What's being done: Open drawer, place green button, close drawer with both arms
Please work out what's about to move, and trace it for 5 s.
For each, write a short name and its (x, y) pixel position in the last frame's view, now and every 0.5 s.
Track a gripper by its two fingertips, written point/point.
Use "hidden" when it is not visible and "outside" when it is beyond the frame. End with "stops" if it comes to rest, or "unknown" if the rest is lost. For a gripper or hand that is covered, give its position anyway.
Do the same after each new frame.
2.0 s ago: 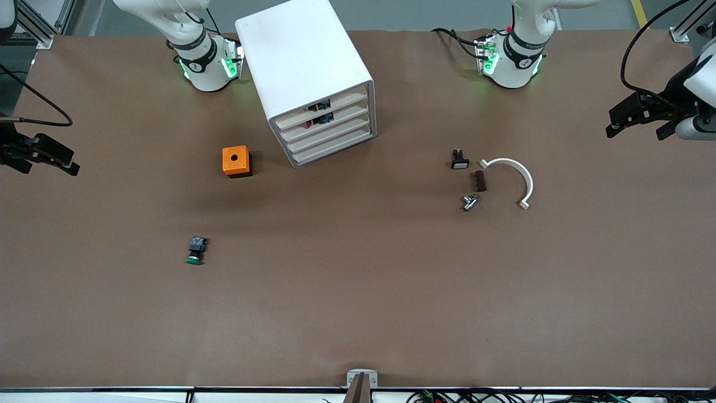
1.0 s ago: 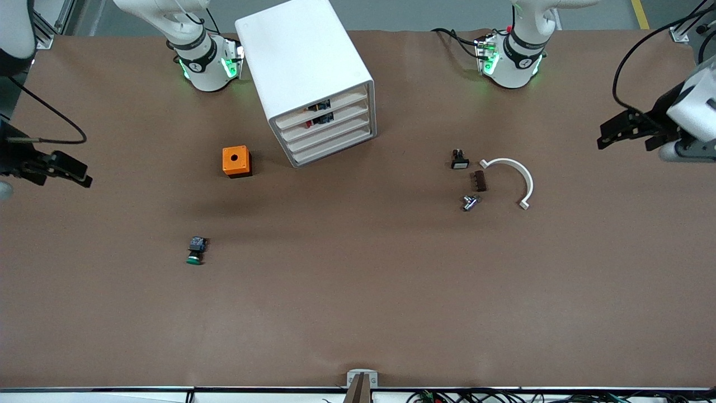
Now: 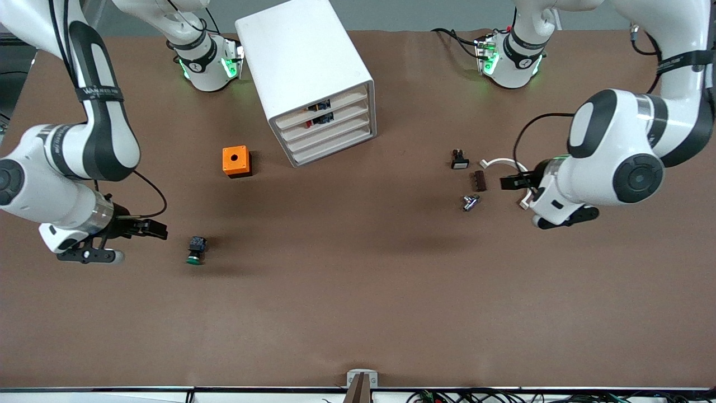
green push button: (197, 251) (197, 251) (197, 251) (197, 251) (196, 252) (187, 248) (175, 242) (180, 227) (190, 210) (205, 191) (232, 182)
robot's left gripper: (507, 181)/(542, 173) (450, 176)/(479, 155) (417, 178)/(433, 149) (396, 173)/(402, 146) (373, 156)/(374, 133) (364, 149)/(363, 137) (355, 142)/(355, 130) (349, 132)/(348, 120) (345, 123)/(345, 118) stops
robot's right gripper: (131, 234)/(163, 236) (155, 243)/(185, 244) (177, 246)/(204, 249) (187, 246)/(207, 249) (192, 246)/(203, 247) (187, 248)/(198, 248) (169, 236)/(181, 237) (162, 219)/(175, 222) (181, 198)/(194, 204) (204, 178)/(216, 187) (239, 166)/(250, 177)

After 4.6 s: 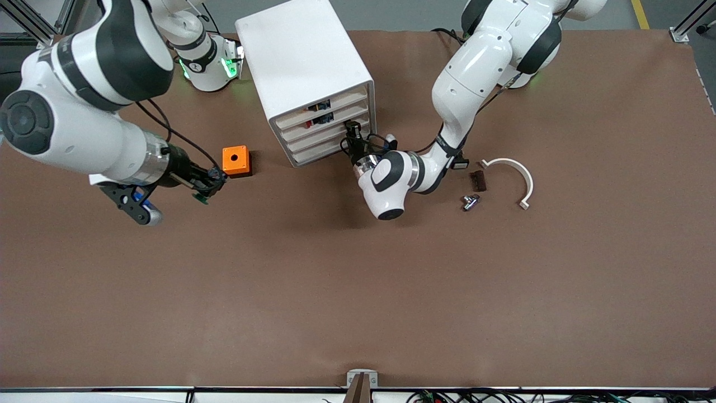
green push button: (209, 188) (235, 181) (261, 175) (282, 183) (301, 185) (321, 179) (334, 176) stops
white drawer: (326, 133) (329, 139) (332, 145) (336, 151) stops
robot's left gripper: (345, 121)/(345, 118) (348, 128)/(348, 125) (354, 151)/(354, 148) (358, 164)/(358, 159) (358, 175)/(359, 159) (359, 197)/(370, 170) (364, 209)/(382, 183) (362, 221)/(383, 199) (361, 223)/(386, 206) (353, 216)/(380, 202) (343, 204)/(370, 191)
robot's right gripper: (208, 176)/(220, 185) (243, 165)/(253, 176) (261, 164)/(271, 175) (283, 174)/(292, 185) (302, 178)/(309, 189) (324, 170)/(331, 180) (334, 168)/(340, 177) (337, 166)/(344, 177) (330, 159)/(344, 182) (280, 169)/(299, 193) (209, 184)/(236, 199)

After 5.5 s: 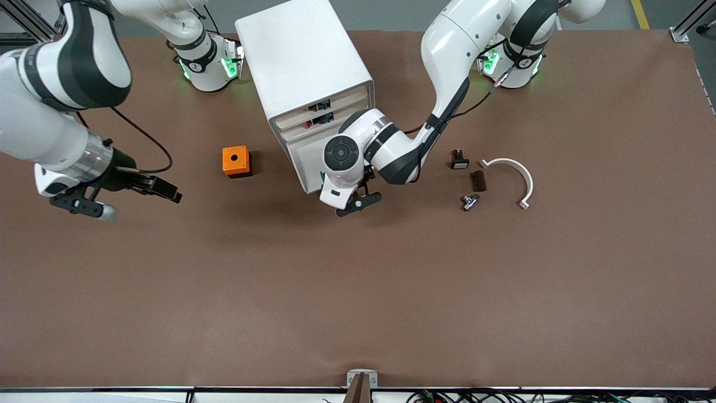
white drawer: (337, 152) (332, 145) (329, 140) (327, 136) stops
robot's left gripper: (335, 192)/(362, 181) (325, 177)/(352, 167) (318, 164)/(343, 152) (310, 155)/(334, 141) (308, 152)/(332, 137) (318, 170)/(342, 154) (384, 186)/(415, 170) (486, 173)/(526, 162) (573, 159)/(617, 155) (577, 172)/(617, 169) (597, 157)/(641, 156)
robot's right gripper: (148, 191)/(179, 199) (98, 181)/(136, 184) (77, 164)/(119, 166) (66, 163)/(110, 164) (62, 164)/(107, 165) (56, 164)/(100, 166) (37, 159)/(83, 162) outside/(50, 138) (13, 122)/(62, 124) (17, 149)/(65, 149) (19, 146)/(68, 146)

